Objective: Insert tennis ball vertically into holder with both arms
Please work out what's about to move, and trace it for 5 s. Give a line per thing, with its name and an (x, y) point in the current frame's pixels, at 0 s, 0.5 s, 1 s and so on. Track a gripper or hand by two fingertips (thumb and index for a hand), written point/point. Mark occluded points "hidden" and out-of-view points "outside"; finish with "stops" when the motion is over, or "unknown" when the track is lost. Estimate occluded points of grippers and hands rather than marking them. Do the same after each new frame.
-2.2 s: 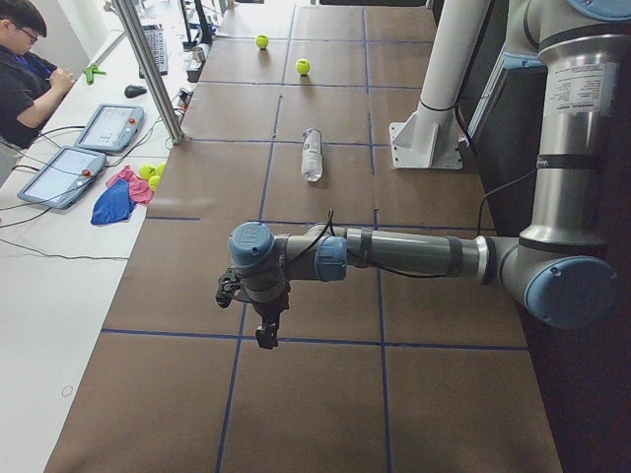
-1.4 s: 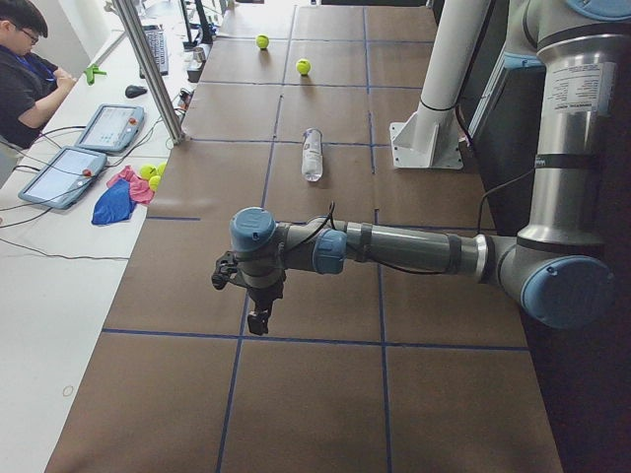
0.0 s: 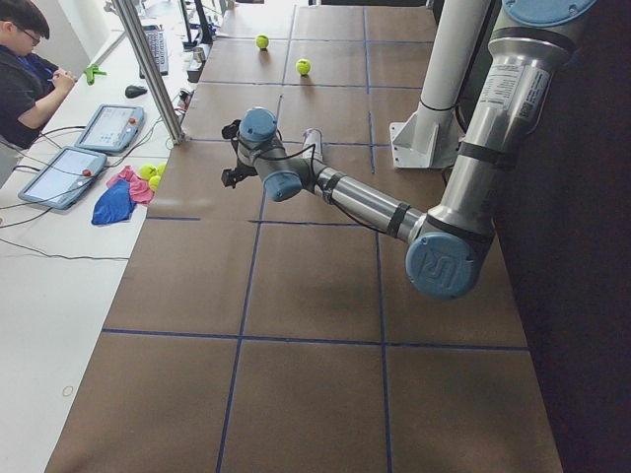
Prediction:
clear tennis ball can: (312, 155) (312, 155) (312, 155) (312, 155) (312, 155) (312, 155) (312, 155) (312, 155) (311, 154) (310, 152) (304, 136)
robot's left gripper: (233, 189)/(260, 179) (258, 142)/(282, 138) (284, 123)/(307, 121) (298, 121)/(321, 123) (299, 129)/(321, 131) (304, 134)/(325, 137) (302, 140)/(323, 143) (302, 143)/(323, 146) (302, 144)/(323, 147) (302, 144)/(320, 146) (294, 127)/(312, 130)

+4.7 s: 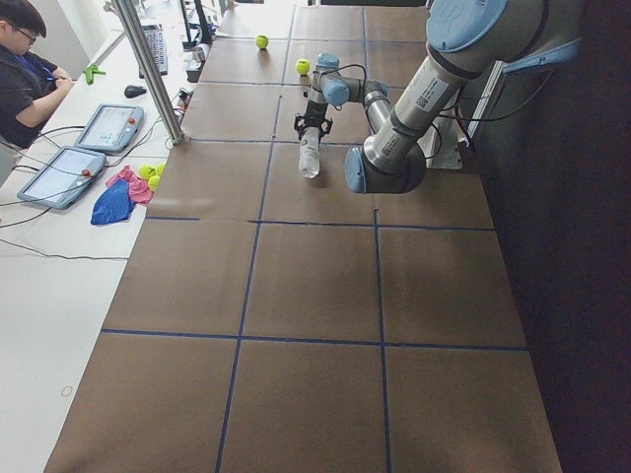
clear tennis ball can: (310, 152) (299, 122) (302, 105) (305, 89) (300, 91) (298, 102) (300, 119) stops
person's left hand: (68, 74)/(73, 80) (67, 74)/(75, 77) (66, 79)/(73, 84) (65, 84)/(70, 90) (62, 90)/(67, 95) (61, 92)/(66, 97) (61, 92)/(66, 97) (75, 75)/(82, 78) (89, 56)/(99, 56) (105, 40)/(117, 39) (125, 41)/(137, 40)
person's right hand: (68, 79)/(73, 81) (70, 78)/(76, 79) (57, 99)/(63, 101) (44, 121)/(49, 123) (43, 122)/(48, 124) (42, 123)/(47, 125) (41, 124)/(46, 126) (60, 105)/(65, 109) (80, 84)/(85, 90) (100, 69)/(105, 75) (116, 76)/(124, 82)
robot's left gripper: (300, 140)/(318, 142) (290, 108)/(308, 111) (288, 72)/(306, 72) (292, 63)/(311, 59) (291, 66)/(310, 62) (285, 93)/(304, 87) (289, 105)/(307, 99) stops
robot's right gripper: (310, 8)/(307, 0) (310, 8)/(307, 0) (310, 8)/(307, 0) (310, 8)/(306, 0) (310, 8)/(306, 0) (310, 8)/(306, 0) (310, 8)/(306, 0) (309, 8)/outside (302, 13)/(297, 6) (294, 29)/(288, 21) (291, 49)/(286, 41)

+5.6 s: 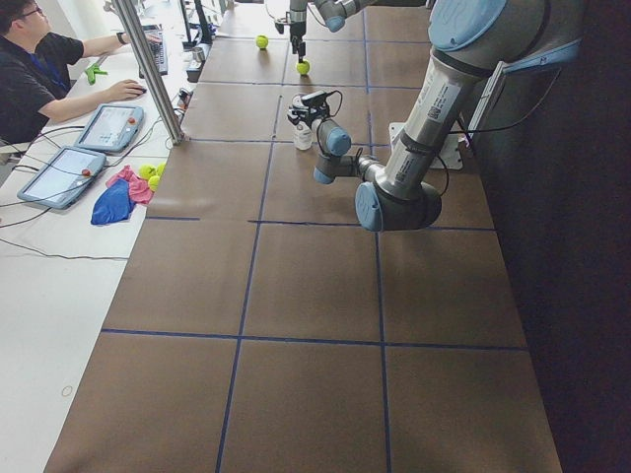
yellow tennis ball: (303, 67) (301, 66) (299, 66) (298, 65) (292, 64) (285, 63) (299, 76) (303, 81) (303, 94) (303, 114) (303, 133)
robot's right gripper: (300, 65)/(295, 56) (304, 72)/(299, 63) (305, 75)/(299, 67) (300, 73)/(296, 67) (288, 70)/(285, 64) (284, 70)/(283, 64) (298, 84)/(299, 77) (302, 91)/(303, 83) (301, 93)/(302, 85) (301, 94)/(302, 82) (298, 90)/(298, 78)

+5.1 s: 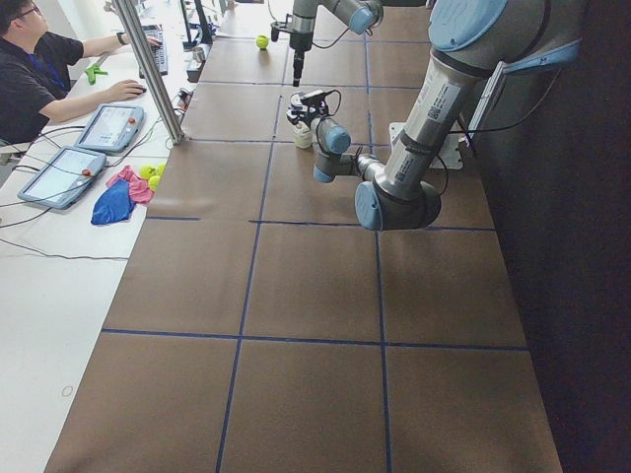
robot's right gripper: (296, 87)/(296, 76) (279, 63)/(277, 52) (271, 44)/(266, 32) (264, 32)/(257, 23) (266, 33)/(258, 25) (270, 37)/(262, 28) (271, 41)/(263, 31) (269, 45)/(260, 35) (269, 48)/(261, 38) (267, 48)/(261, 40) (259, 45)/(254, 38)

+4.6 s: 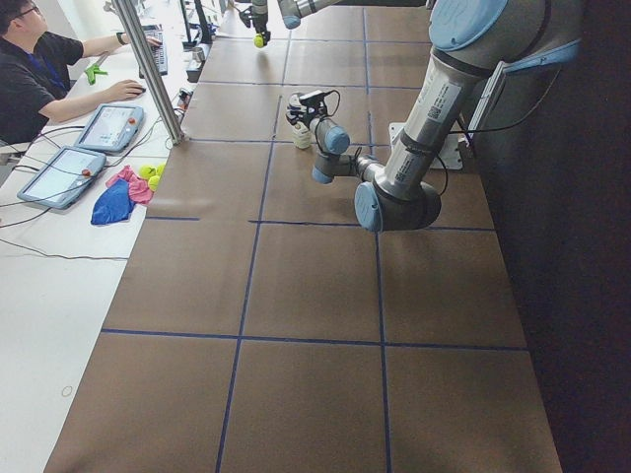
yellow tennis ball: (260, 40) (254, 35) (261, 39) (276, 47) (292, 56) (296, 66) (293, 78) (295, 91) (297, 103) (301, 115) (303, 121)
robot's right gripper: (266, 47)/(260, 40) (258, 44)/(253, 37) (262, 37)/(259, 31) (288, 51)/(286, 45) (301, 66)/(300, 59) (298, 75)/(298, 67) (297, 86)/(297, 77) (298, 88)/(298, 79) (298, 88)/(298, 75) (297, 84)/(296, 71) (285, 66)/(283, 54)

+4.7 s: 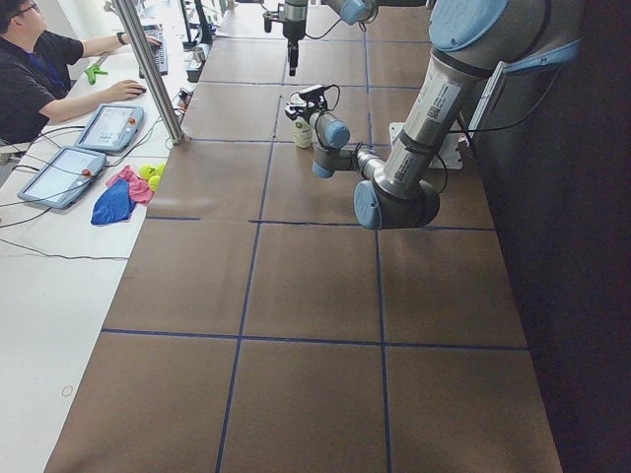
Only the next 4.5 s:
person's left hand: (148, 42)/(161, 42) (148, 42)/(161, 42) (148, 42)/(161, 42) (148, 42)/(161, 42) (148, 42)/(161, 42) (143, 46)/(155, 46) (135, 52)/(144, 51) (134, 53)/(144, 51) (140, 49)/(151, 48) (145, 44)/(157, 45)
robot's left gripper: (288, 104)/(307, 97) (283, 93)/(303, 86) (275, 78)/(296, 71) (243, 92)/(266, 86) (208, 126)/(233, 119) (193, 180)/(214, 163) (204, 252)/(222, 227) (242, 317)/(256, 285) (270, 348)/(281, 313) (275, 349)/(285, 314)
robot's right gripper: (292, 77)/(290, 64) (280, 58)/(277, 46) (276, 39)/(270, 29) (282, 15)/(276, 6) (297, 3)/outside (315, 3)/outside (318, 5)/outside stops

